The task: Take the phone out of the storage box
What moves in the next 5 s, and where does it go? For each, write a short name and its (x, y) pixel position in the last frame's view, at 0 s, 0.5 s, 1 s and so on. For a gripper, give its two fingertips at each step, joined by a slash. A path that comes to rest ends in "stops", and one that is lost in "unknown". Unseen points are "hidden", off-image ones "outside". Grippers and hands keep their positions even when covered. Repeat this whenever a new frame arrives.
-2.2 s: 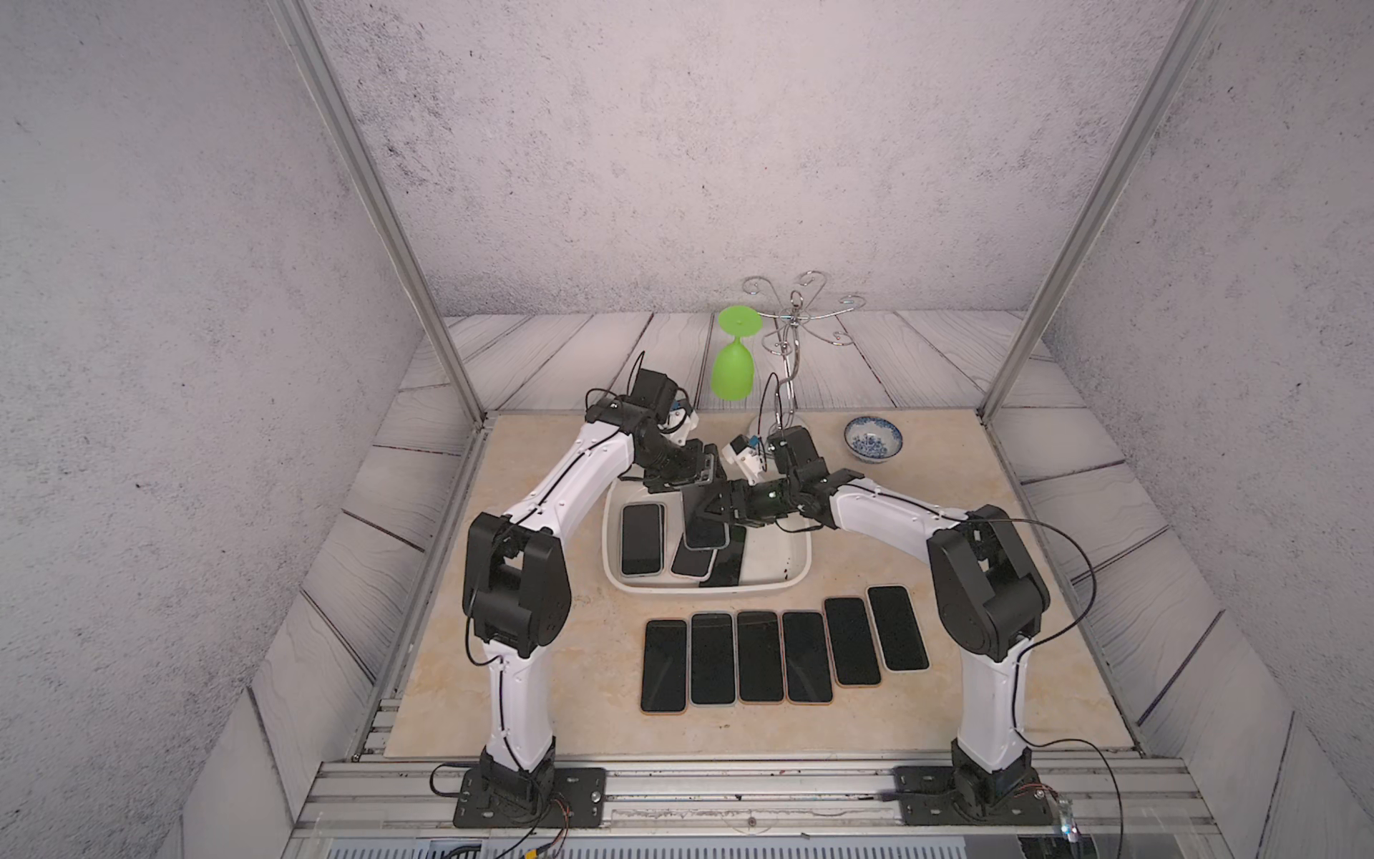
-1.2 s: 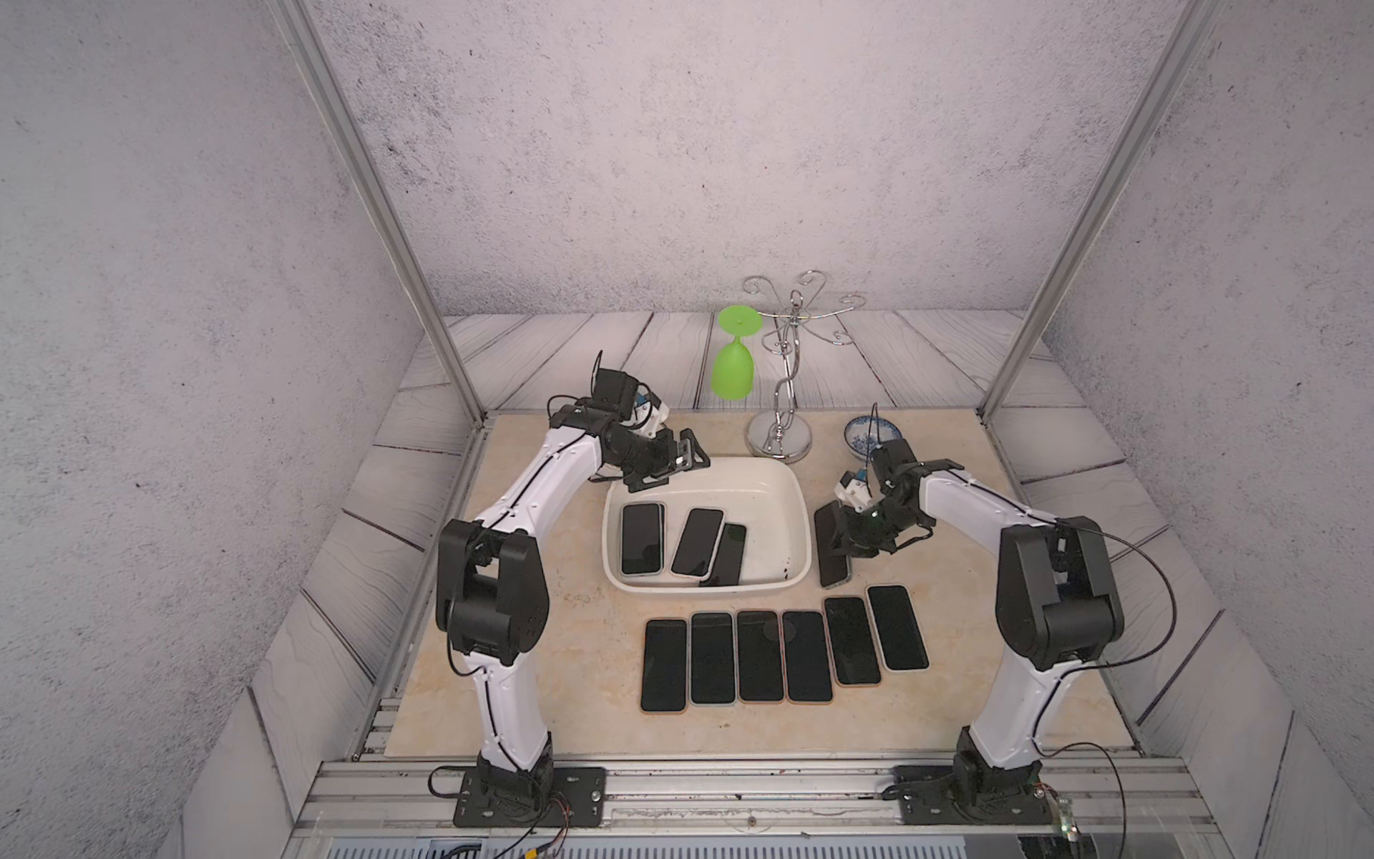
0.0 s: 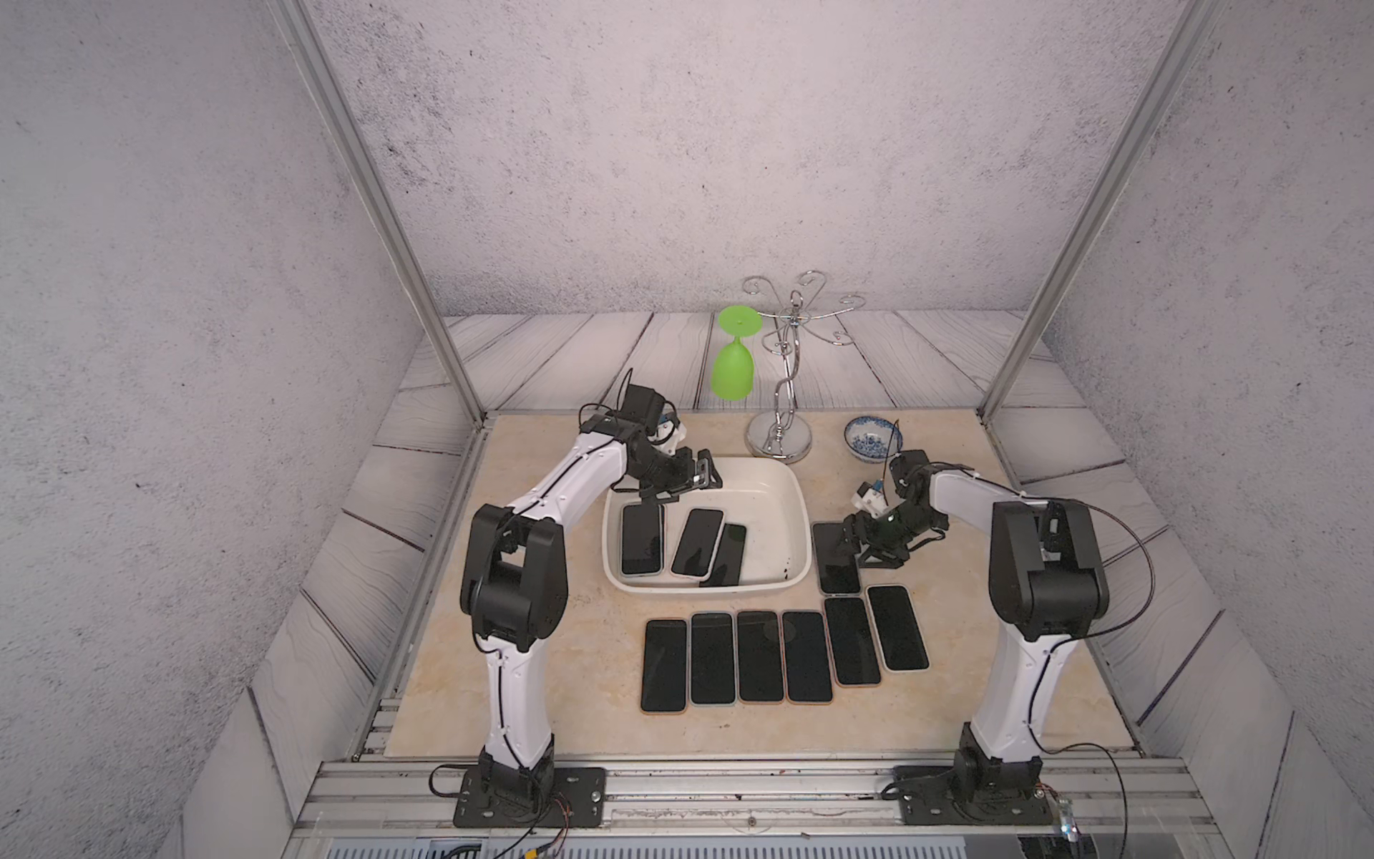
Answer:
black smartphone: (698, 541) (698, 541) (698, 541) (698, 541) (703, 523) (715, 481) (726, 493) (794, 511) (869, 537) (873, 539) (881, 542)
robot's left gripper: (679, 497)/(721, 484) (684, 509)/(730, 510) (681, 532)/(726, 536) (686, 538)/(721, 542) (686, 523)/(723, 527) (702, 478)/(739, 477) (700, 491)/(737, 485) (671, 455)/(710, 435) (676, 478)/(715, 460) (675, 479)/(714, 462) (673, 494)/(714, 477)
robot's right gripper: (833, 555)/(861, 566) (845, 505)/(883, 518) (841, 507)/(879, 519) (833, 511)/(871, 522) (786, 518)/(818, 526) (728, 508)/(755, 509) (716, 510)/(719, 510) (865, 520)/(872, 521) (871, 554)/(878, 555) (869, 555)/(876, 556) (870, 560)/(901, 569)

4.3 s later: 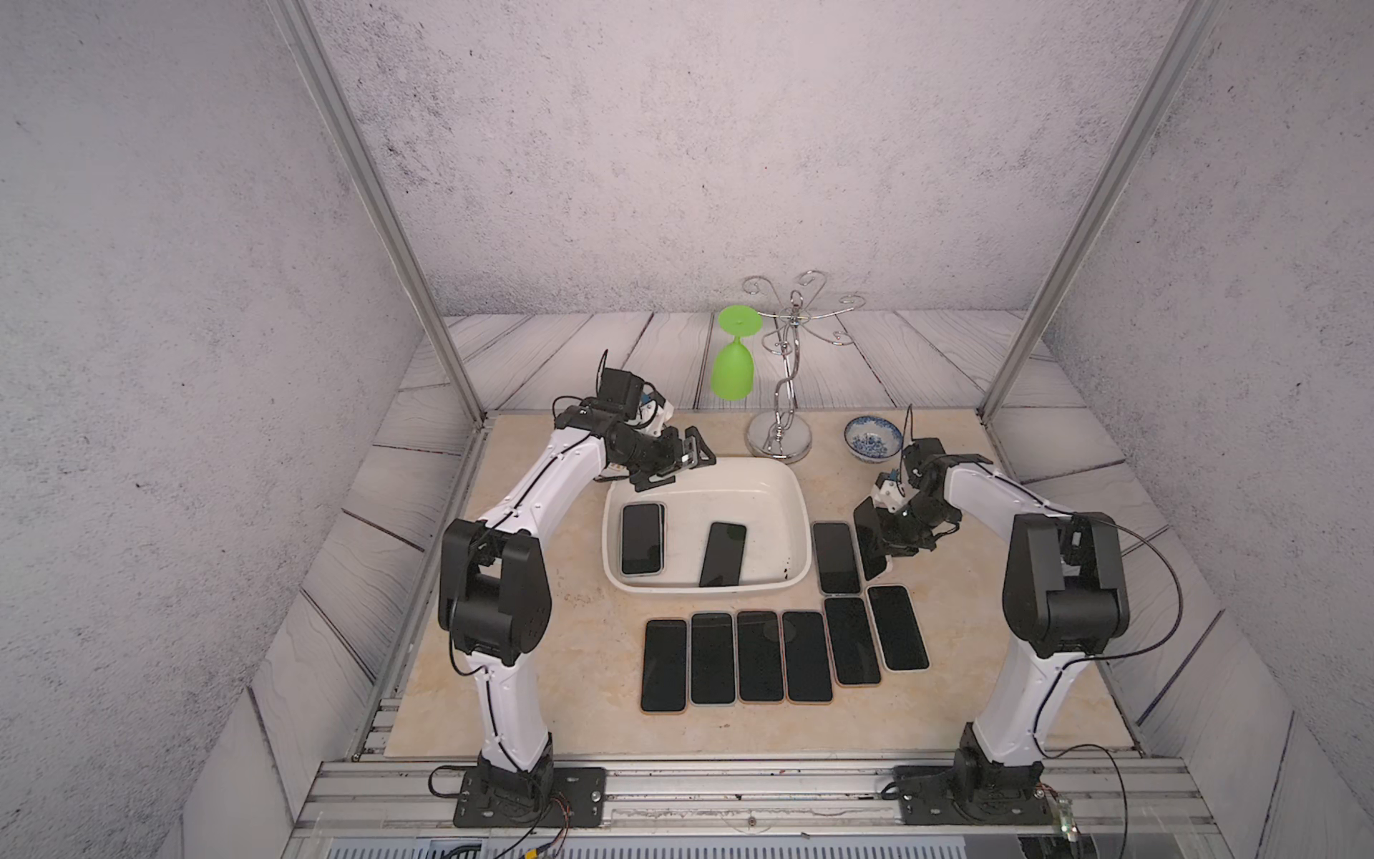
black smartphone: (724, 554) (724, 554) (724, 554) (724, 554) (724, 554) (724, 554) (724, 554) (724, 554) (724, 554) (715, 549) (707, 520)
robot's left gripper: (675, 478)/(714, 460) (674, 488)/(714, 470) (672, 498)/(713, 482) (669, 498)/(711, 484) (672, 505)/(713, 490) (690, 503)/(735, 500) (701, 533)/(745, 542) (706, 535)/(750, 547) (710, 536)/(754, 551) (706, 531)/(742, 548) (693, 496)/(730, 509)
robot's right gripper: (869, 555)/(876, 556) (865, 560)/(891, 566) (874, 549)/(906, 560) (882, 532)/(912, 548) (863, 532)/(887, 546) (864, 522)/(897, 538) (844, 497)/(882, 506) (841, 500)/(879, 507) (836, 508)/(874, 513) (831, 508)/(868, 513) (801, 516)/(834, 525)

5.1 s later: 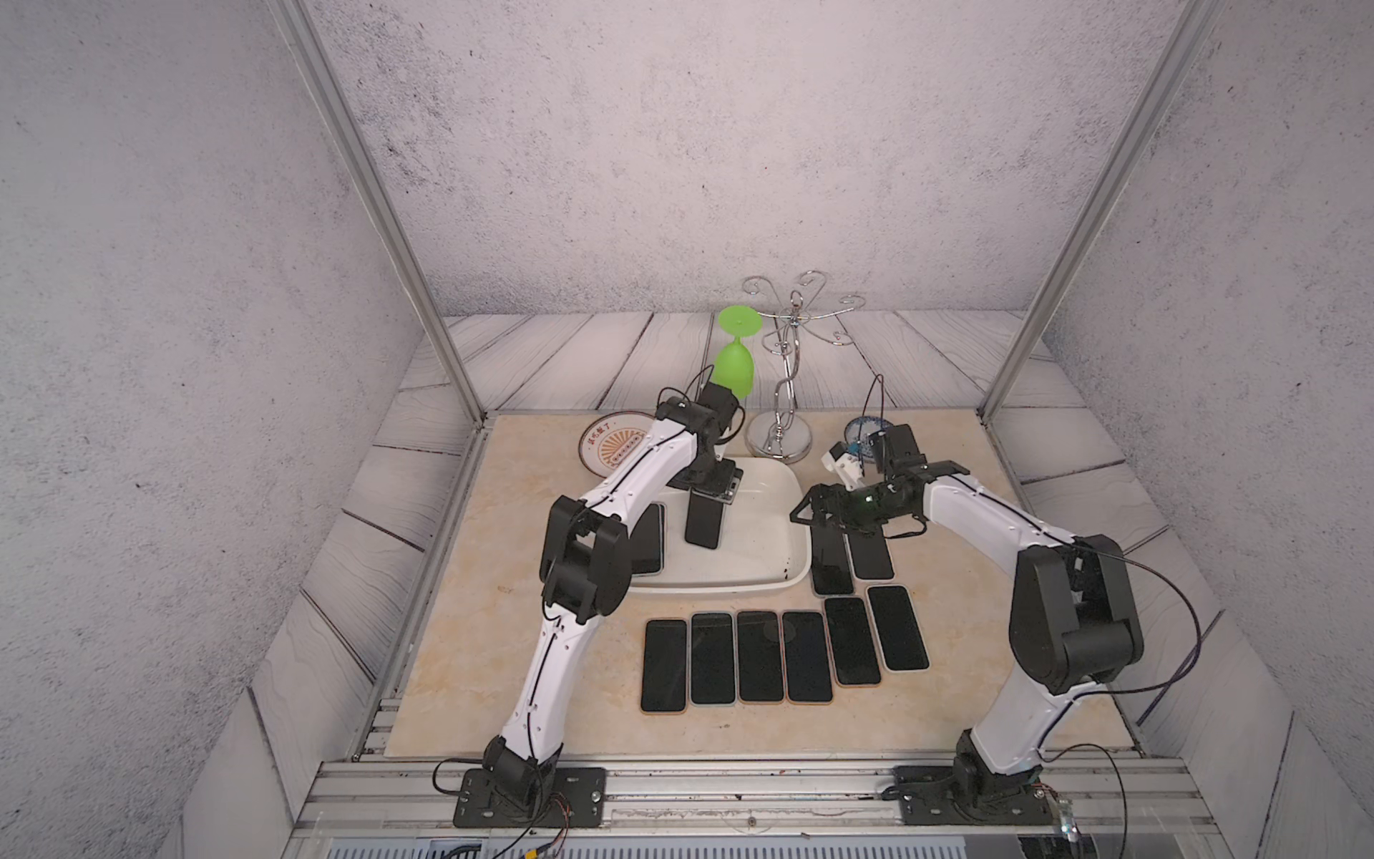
black smartphone: (706, 511) (713, 530) (713, 530) (713, 530) (713, 530) (711, 530) (711, 530) (703, 465) (716, 462) (715, 460) (736, 466)
robot's left gripper: (691, 488)/(729, 499) (702, 474)/(736, 481) (702, 527)/(747, 538) (699, 531)/(744, 546) (694, 497)/(740, 512) (688, 526)/(732, 543) (695, 528)/(731, 541) (685, 470)/(725, 476) (701, 466)/(740, 466) (699, 469)/(737, 467) (688, 474)/(733, 465)
robot's right gripper: (790, 518)/(823, 526) (736, 502)/(770, 502) (747, 506)/(783, 501) (748, 508)/(784, 501) (747, 511)/(782, 504) (749, 516)/(784, 507) (749, 516)/(783, 507) (740, 521)/(768, 518) (716, 499)/(739, 498) (709, 483)/(725, 485) (718, 490)/(720, 491)

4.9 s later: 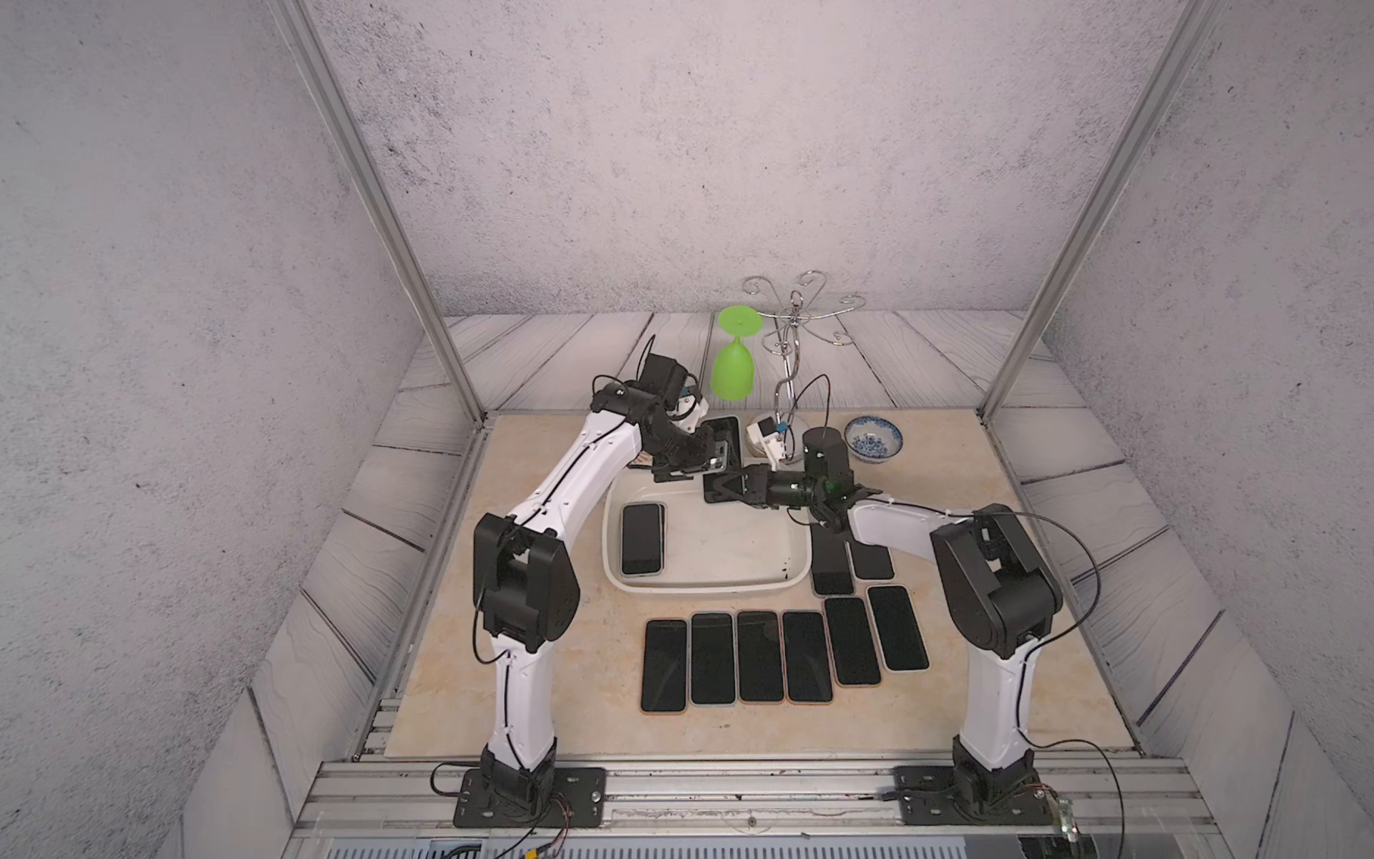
black smartphone: (721, 460) (829, 505) (877, 555) (924, 606) (940, 626) (956, 629) (961, 634) (955, 633) (945, 630) (938, 627) (934, 631)
robot's left gripper: (692, 475)/(737, 467) (663, 462)/(706, 449) (682, 507)/(724, 496) (680, 527)/(722, 516) (684, 531)/(724, 519) (685, 533)/(724, 522) (684, 534)/(724, 522) (682, 536)/(722, 525) (678, 545)/(719, 534) (673, 551)/(715, 540) (656, 523)/(703, 515)
robot's right gripper: (713, 484)/(715, 485) (823, 533)/(828, 534) (908, 617)/(915, 619) (933, 635)/(941, 637) (937, 637)/(960, 642) (961, 628)/(984, 640) (952, 613)/(990, 641) (953, 603)/(985, 632) (928, 586)/(954, 609) (926, 595)/(953, 615) (923, 565)/(969, 600)

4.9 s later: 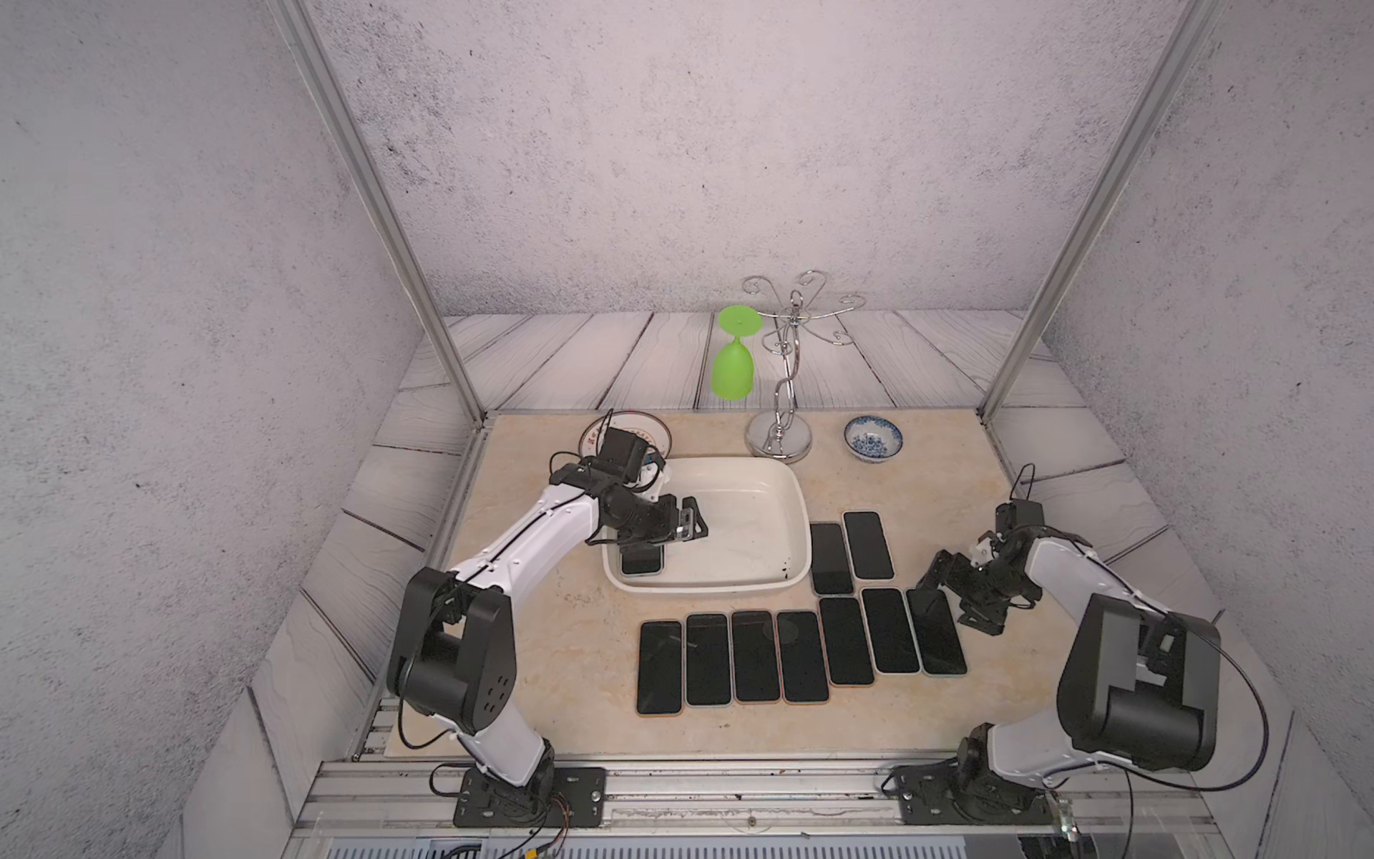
silver-edged black smartphone: (642, 537) (642, 537) (642, 537) (669, 532) (676, 530) (676, 530) (676, 530) (685, 501) (685, 508) stops
robot's left gripper: (660, 541)/(706, 532) (631, 528)/(681, 526) (623, 539)/(672, 540) (653, 531)/(702, 535) (655, 503)/(705, 503) (656, 532)/(704, 534) (660, 532)/(699, 533) (665, 492)/(706, 492) (670, 510)/(709, 504) (668, 518)/(707, 510) (669, 507)/(707, 499)
robot's right gripper: (918, 588)/(961, 620) (908, 529)/(957, 557) (871, 536)/(919, 557) (850, 539)/(897, 557) (839, 542)/(886, 558) (828, 542)/(874, 557) (820, 544)/(866, 558) (758, 498)/(786, 507) (708, 497)/(723, 502) (710, 516)/(724, 520) (702, 530)/(716, 533)

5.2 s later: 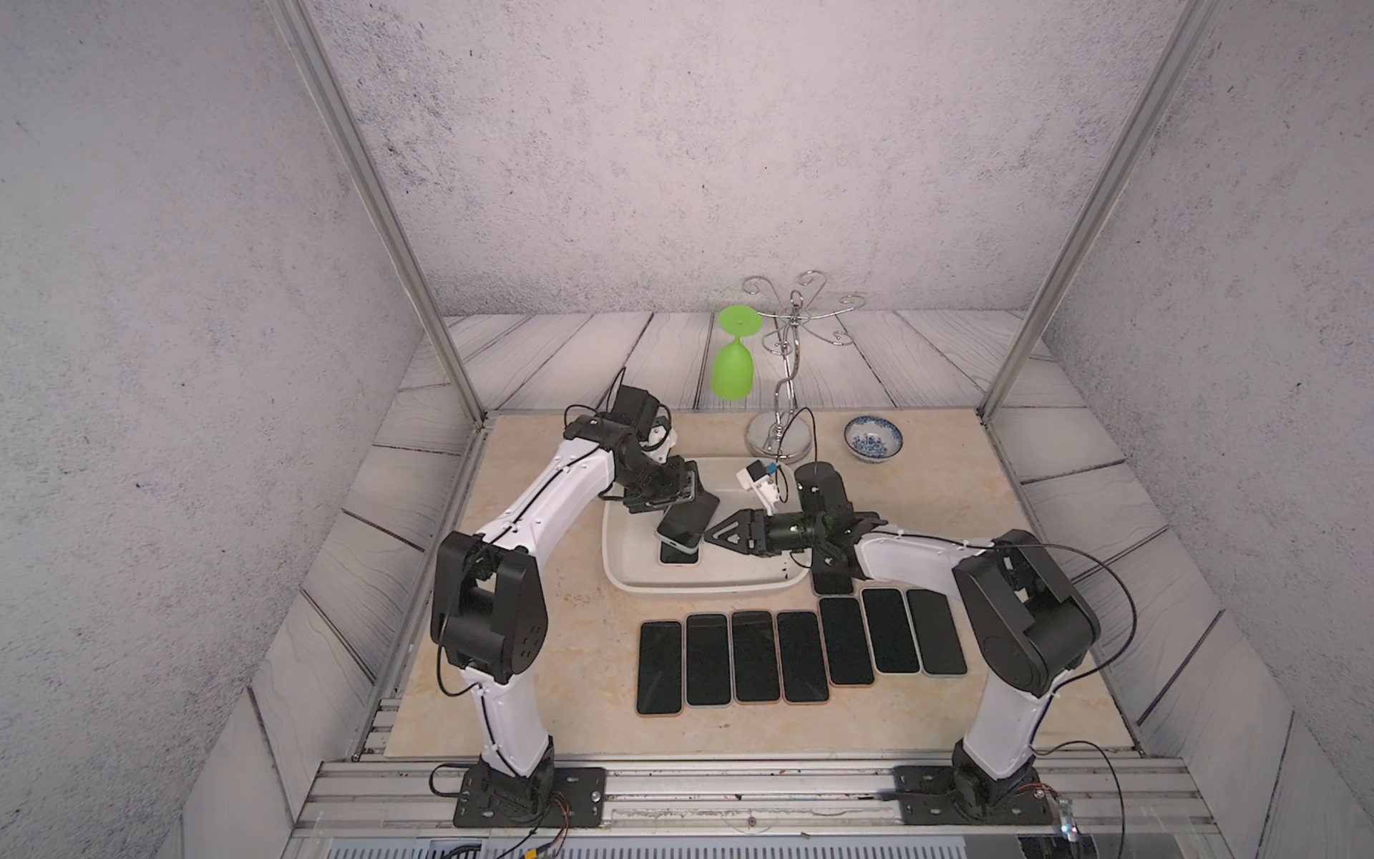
silver-edged black smartphone: (689, 518) (698, 552) (698, 552) (698, 552) (697, 552) (694, 543) (691, 500) (700, 498) (693, 494) (724, 477) (715, 475)
robot's left gripper: (668, 505)/(705, 498) (666, 504)/(706, 498) (684, 543)/(729, 561) (676, 543)/(719, 567) (677, 547)/(719, 573) (678, 547)/(713, 568) (678, 493)/(718, 497) (686, 501)/(726, 501) (678, 499)/(718, 494) (673, 489)/(693, 469) (693, 481)/(700, 471)
robot's right gripper: (704, 537)/(718, 540) (707, 523)/(727, 525) (752, 512)/(780, 516) (752, 526)/(777, 530) (750, 531)/(773, 536) (748, 527)/(771, 533) (733, 534)/(753, 535) (704, 534)/(725, 531) (695, 512)/(697, 513) (723, 500)/(723, 501) (717, 495)/(717, 497)

